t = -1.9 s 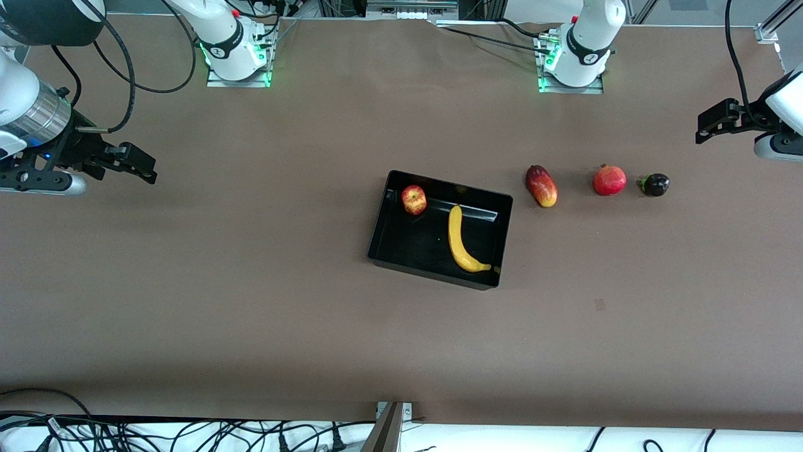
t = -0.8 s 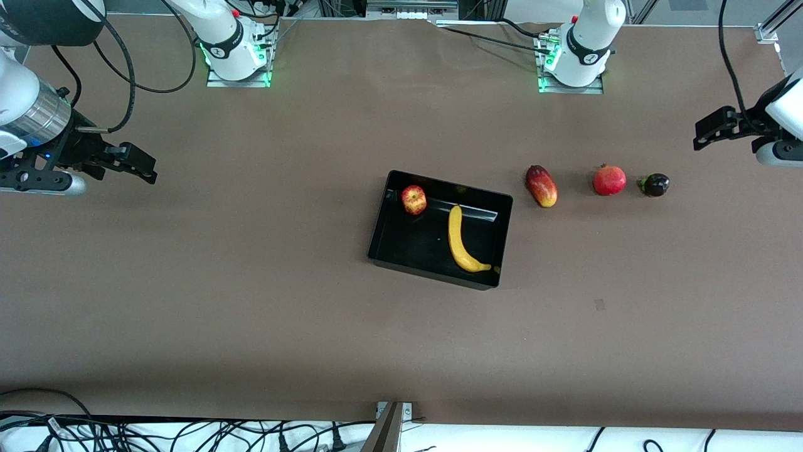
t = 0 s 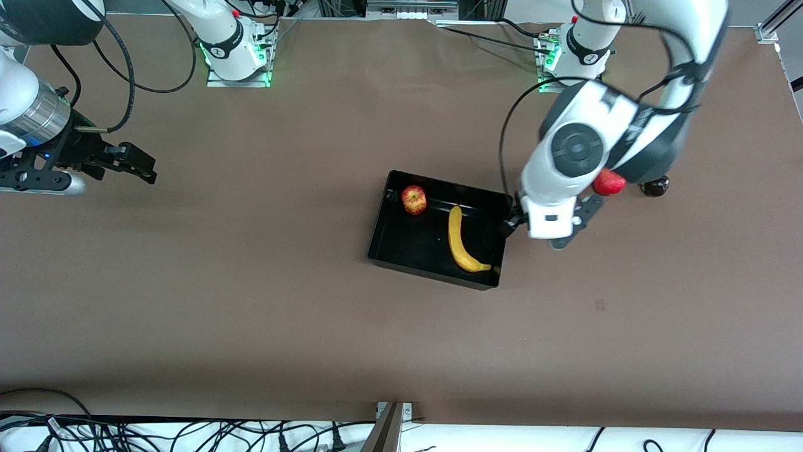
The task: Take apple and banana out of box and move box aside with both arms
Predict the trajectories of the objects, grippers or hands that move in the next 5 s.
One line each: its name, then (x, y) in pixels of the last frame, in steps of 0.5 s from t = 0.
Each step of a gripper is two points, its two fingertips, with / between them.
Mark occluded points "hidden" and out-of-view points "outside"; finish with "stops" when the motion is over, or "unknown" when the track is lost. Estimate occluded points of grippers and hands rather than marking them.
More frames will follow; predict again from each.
red-yellow apple: (414, 200) (414, 200) (414, 200) hidden hidden hidden hidden (593, 236) (611, 263) (614, 289) (614, 290)
robot's left gripper: (508, 227)/(535, 198) (448, 228)/(471, 201) (415, 224)/(437, 200) (402, 215)/(423, 192) (404, 212)/(419, 196) (410, 215)/(425, 199) (485, 196)/(507, 182) (576, 234)/(602, 230) (601, 269)/(627, 269) (603, 295)/(628, 295) (596, 280)/(632, 276)

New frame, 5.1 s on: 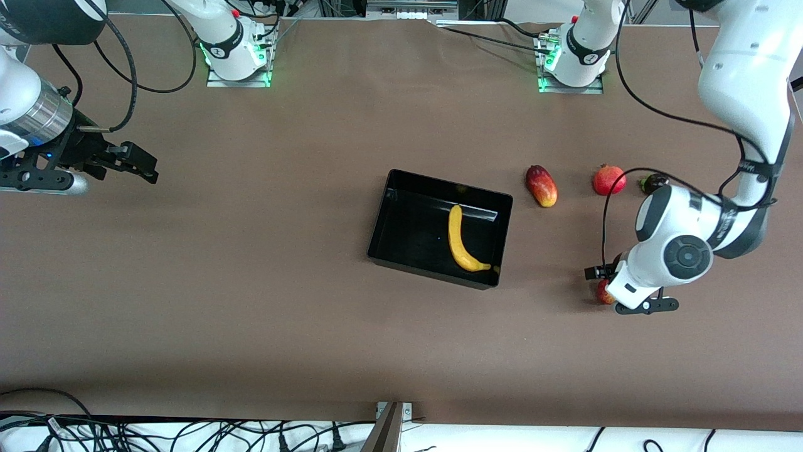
yellow banana: (462, 242) (462, 242) (462, 242) (462, 242) hidden hidden hidden hidden hidden (675, 251) (685, 283)
robot's left gripper: (594, 275)/(630, 271) (515, 242)/(550, 227) (462, 249)/(491, 229) (452, 259)/(478, 238) (451, 263)/(475, 243) (455, 261)/(468, 250) (457, 247)/(468, 238) (477, 220)/(490, 213) (563, 222)/(580, 218) (671, 265)/(688, 266) (662, 299)/(678, 299)

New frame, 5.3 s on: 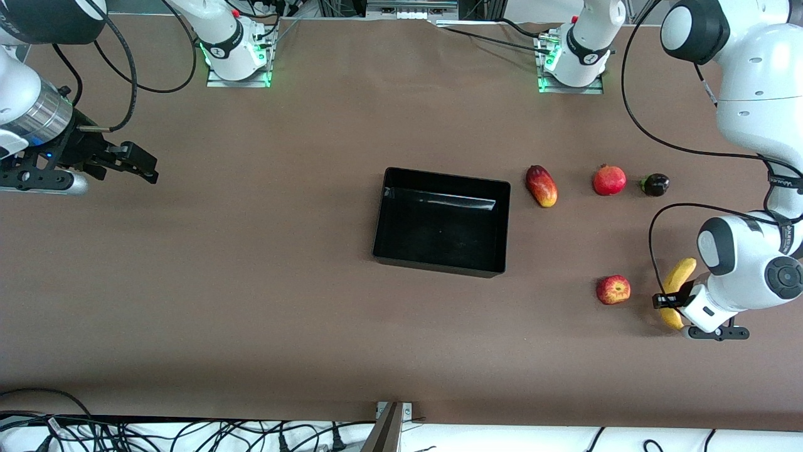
black plastic box: (442, 222) (442, 222) (442, 222) (442, 222) (442, 222) (442, 222) (442, 222) (442, 222) (438, 227) (400, 237) (294, 240)
robot's left gripper: (657, 305)/(672, 305) (650, 311)/(674, 310) (682, 266)/(722, 264) (678, 158)/(728, 161) (681, 120)/(737, 122) (700, 119)/(757, 118) (698, 114)/(755, 114) (696, 128)/(751, 126) (696, 129)/(751, 127) (691, 129)/(745, 127) (691, 137)/(744, 134)
robot's right gripper: (106, 176)/(153, 179) (106, 176)/(153, 179) (106, 176)/(153, 179) (106, 176)/(153, 179) (106, 176)/(153, 179) (146, 190)/(190, 191) (265, 204)/(302, 209) (353, 201)/(384, 211) (375, 202)/(389, 206) (359, 212)/(361, 213) (228, 228)/(229, 228)

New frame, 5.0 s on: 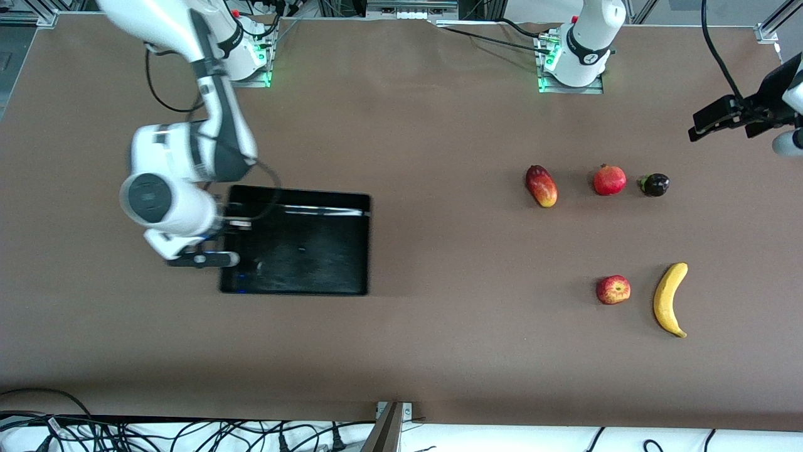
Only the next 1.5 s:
black plastic box: (296, 240) (242, 232) stops
robot's left gripper: (691, 136)/(744, 133) (682, 161)/(732, 157) (686, 161)/(738, 157) (697, 156)/(750, 154)
robot's right gripper: (233, 228)/(234, 228) (182, 224)/(183, 224) (177, 223)/(192, 223) (149, 201)/(188, 198)

